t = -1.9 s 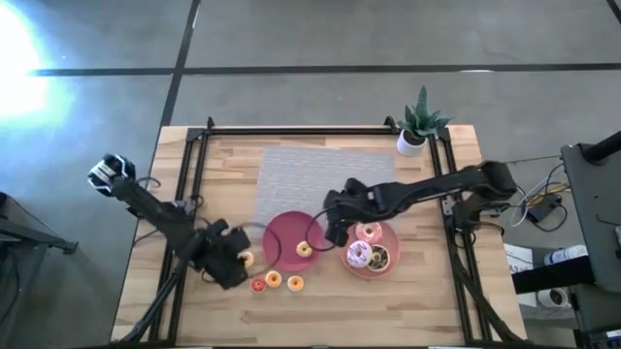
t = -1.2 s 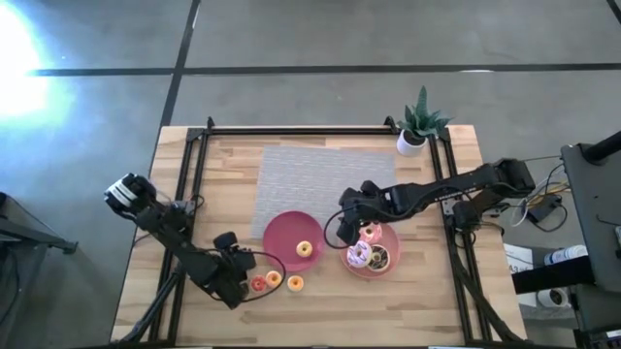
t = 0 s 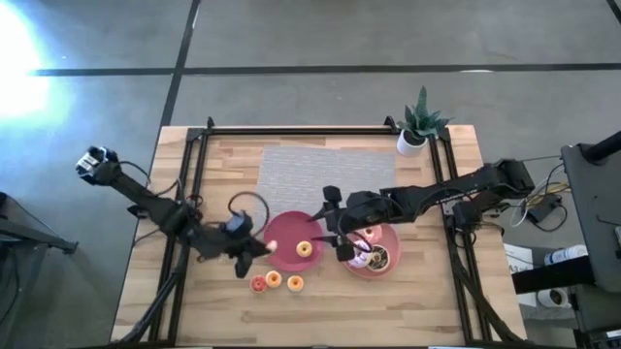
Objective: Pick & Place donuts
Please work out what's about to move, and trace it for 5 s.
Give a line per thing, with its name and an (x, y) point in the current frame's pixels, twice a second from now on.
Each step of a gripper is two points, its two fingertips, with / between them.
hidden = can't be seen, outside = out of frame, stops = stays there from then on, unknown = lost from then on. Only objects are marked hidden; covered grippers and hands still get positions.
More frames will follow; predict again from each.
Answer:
small white donut: (271, 246) (289, 238) (301, 233) (303, 232) (302, 234) (305, 233) (310, 231) (303, 237) stops
robot's left gripper: (270, 251)/(270, 251) (292, 234)/(292, 234) (302, 235)/(302, 235) (302, 235)/(302, 235) (301, 233)/(301, 233) (300, 221)/(302, 226) (287, 206)/(291, 213) (278, 221)/(282, 228) (269, 234)/(272, 242) (252, 271)/(255, 281) (253, 289)/(255, 299)
robot's right gripper: (311, 238)/(308, 223) (304, 238)/(301, 223) (304, 238)/(301, 223) (303, 238)/(301, 228) (304, 236)/(302, 229) (310, 235)/(310, 235) (315, 233)/(315, 233) (307, 238)/(309, 235) (308, 227)/(312, 218) (327, 218)/(330, 209) (333, 227)/(336, 217)

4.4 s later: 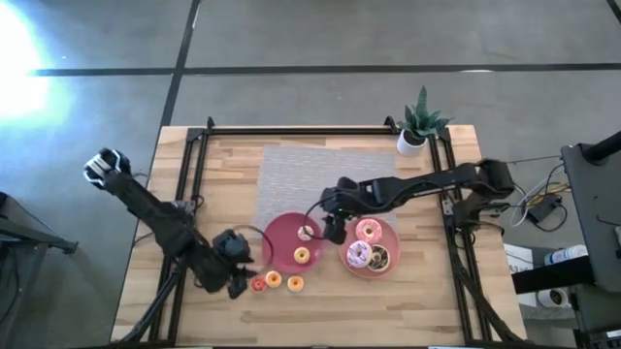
small red sprinkled donut: (258, 284) (258, 284) (258, 284) (260, 281) (270, 263) (280, 246) (288, 234) stops
robot's left gripper: (255, 263)/(258, 272) (254, 293)/(256, 303) (255, 286)/(259, 293) (254, 281)/(258, 287) (258, 281)/(262, 287) (267, 269)/(267, 269) (290, 222)/(290, 223) (286, 227)/(291, 232) (276, 271)/(277, 280) (279, 286)/(279, 295) (276, 276)/(278, 284)
robot's right gripper: (323, 219)/(326, 209) (333, 225)/(336, 215) (330, 228)/(334, 218) (327, 227)/(330, 217) (328, 227)/(331, 217) (327, 227)/(331, 217) (329, 224)/(332, 215) (334, 222)/(338, 213) (337, 227)/(341, 218) stops

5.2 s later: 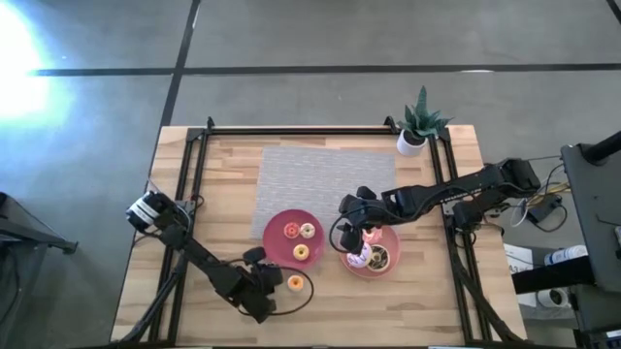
robot's left gripper: (276, 275)/(277, 280) (275, 289)/(275, 289) (296, 259)/(296, 259) (298, 240)/(298, 240) (303, 244)/(303, 244) (298, 240)/(298, 240) (271, 212)/(275, 217) (255, 209)/(259, 214) (253, 209)/(257, 215) (254, 209)/(258, 215) (269, 233)/(272, 239)
robot's right gripper: (338, 227)/(341, 218) (338, 227)/(342, 218) (324, 243)/(323, 233) (312, 249)/(309, 233) (308, 249)/(305, 235) (303, 242)/(303, 241) (296, 246)/(296, 245) (283, 253)/(285, 250) (284, 241)/(288, 235) (293, 226)/(296, 217) (327, 219)/(331, 210)

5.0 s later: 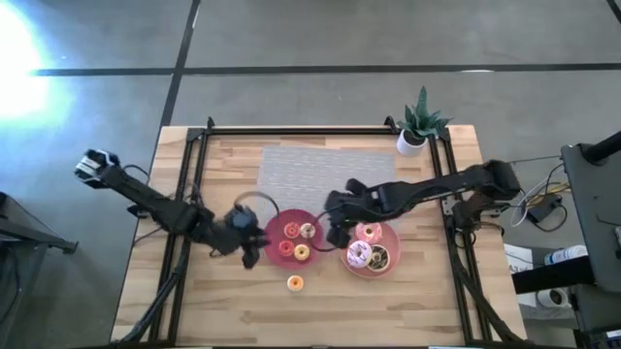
small blue donut: (295, 283) (295, 283) (296, 279) (299, 271) (301, 263) (306, 255) (311, 246) (313, 242) (301, 238) (281, 233) hidden
robot's left gripper: (269, 233)/(272, 239) (292, 271)/(293, 280) (300, 287)/(300, 296) (297, 288)/(298, 290) (300, 272)/(300, 272) (312, 249)/(312, 249) (315, 243)/(315, 243) (314, 242)/(314, 242) (291, 224)/(295, 231) (260, 211)/(265, 218) (247, 207)/(252, 215)
robot's right gripper: (327, 219)/(331, 210) (350, 218)/(354, 211) (355, 219)/(359, 211) (355, 219)/(359, 212) (340, 240)/(339, 230) (322, 248)/(319, 233) (316, 253)/(312, 238) (316, 247)/(315, 244) (316, 231)/(316, 231) (283, 237)/(283, 237) (279, 239)/(279, 238)

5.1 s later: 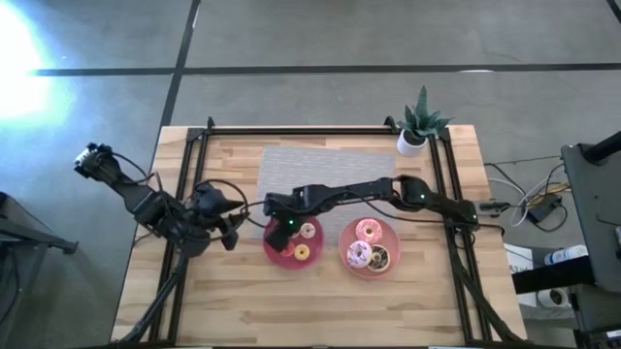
robot's left gripper: (245, 204)/(250, 212) (241, 200)/(246, 207) (242, 202)/(247, 210) (244, 198)/(248, 206) (257, 212)/(258, 221) (243, 212)/(241, 220) (240, 207)/(239, 212) (238, 189)/(239, 193) (228, 164)/(232, 167) (234, 168)/(237, 172) (244, 191)/(245, 199)
robot's right gripper: (280, 238)/(281, 236) (283, 223)/(287, 215) (313, 227)/(314, 219) (369, 203)/(372, 199) (379, 217)/(378, 213) (395, 216)/(394, 212) (398, 214)/(397, 211) (394, 213)/(393, 209) stops

